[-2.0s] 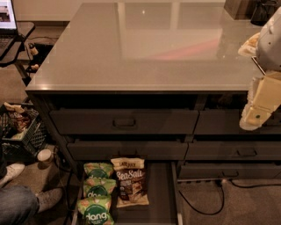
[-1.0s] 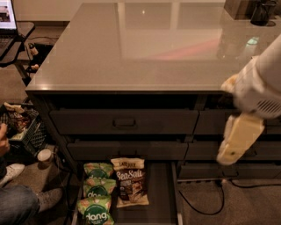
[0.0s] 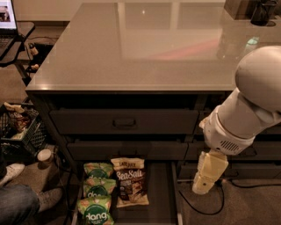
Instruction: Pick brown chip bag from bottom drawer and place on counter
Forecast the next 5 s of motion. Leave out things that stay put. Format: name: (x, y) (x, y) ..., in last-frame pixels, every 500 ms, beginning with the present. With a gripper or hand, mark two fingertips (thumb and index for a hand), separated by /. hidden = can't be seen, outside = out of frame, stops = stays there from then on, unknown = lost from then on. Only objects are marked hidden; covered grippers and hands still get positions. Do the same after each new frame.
robot gripper: (199, 191)/(201, 124) (188, 193)/(193, 132) (178, 193)/(186, 138) (171, 193)/(181, 142) (170, 194)/(181, 143) (156, 206)/(169, 158) (140, 203)/(157, 162) (139, 202)/(157, 162) (135, 199)/(155, 162) (136, 195)/(155, 162) (136, 195)/(154, 163)
human hand: outside (13, 130)/(8, 134) outside outside outside (1, 118)/(0, 126) outside outside (6, 123)/(1, 131) (11, 127)/(5, 134) outside

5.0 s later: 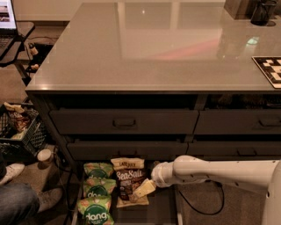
robot gripper: (136, 195)/(154, 163) (134, 195)/(152, 165) (134, 193)/(152, 166) (134, 190)/(151, 165) (135, 187)/(149, 164) (134, 184)/(147, 163) (133, 185)/(146, 163) (129, 189)/(142, 166) (129, 188)/(140, 169) (134, 182)/(138, 175) (135, 181)/(138, 177)
human hand: outside (3, 133)/(2, 138) (12, 120)/(7, 125) (14, 116)/(11, 123) (17, 116)/(17, 123) (19, 119)/(20, 125) (18, 124)/(17, 130) (14, 124)/(15, 129) (12, 124)/(13, 129) (11, 125)/(12, 129) outside

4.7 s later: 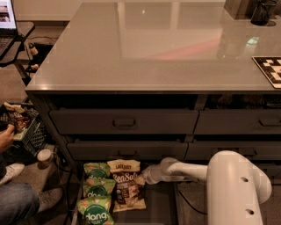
brown Sea Salt chip bag: (127, 185) (127, 185) (128, 185) (128, 185) (129, 186) (129, 186) (130, 185) (129, 182) (124, 177) (122, 172) (120, 167)
robot gripper: (135, 181)/(138, 177) (135, 181)/(138, 177) (135, 182)/(138, 178) (135, 183)/(138, 179) (136, 185)/(138, 180) (136, 187)/(138, 182) (137, 186)/(138, 180) (135, 182)/(137, 177) (131, 177)/(133, 171) (129, 171)/(131, 165) (127, 166)/(129, 160)

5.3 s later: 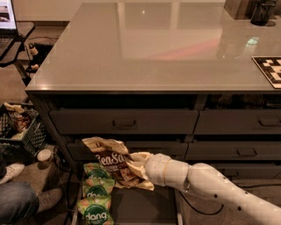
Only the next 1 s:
brown Sea Salt chip bag: (119, 164) (120, 156) (125, 145)
robot gripper: (126, 162)/(128, 156) (130, 154)/(132, 148) (133, 142)/(136, 136)

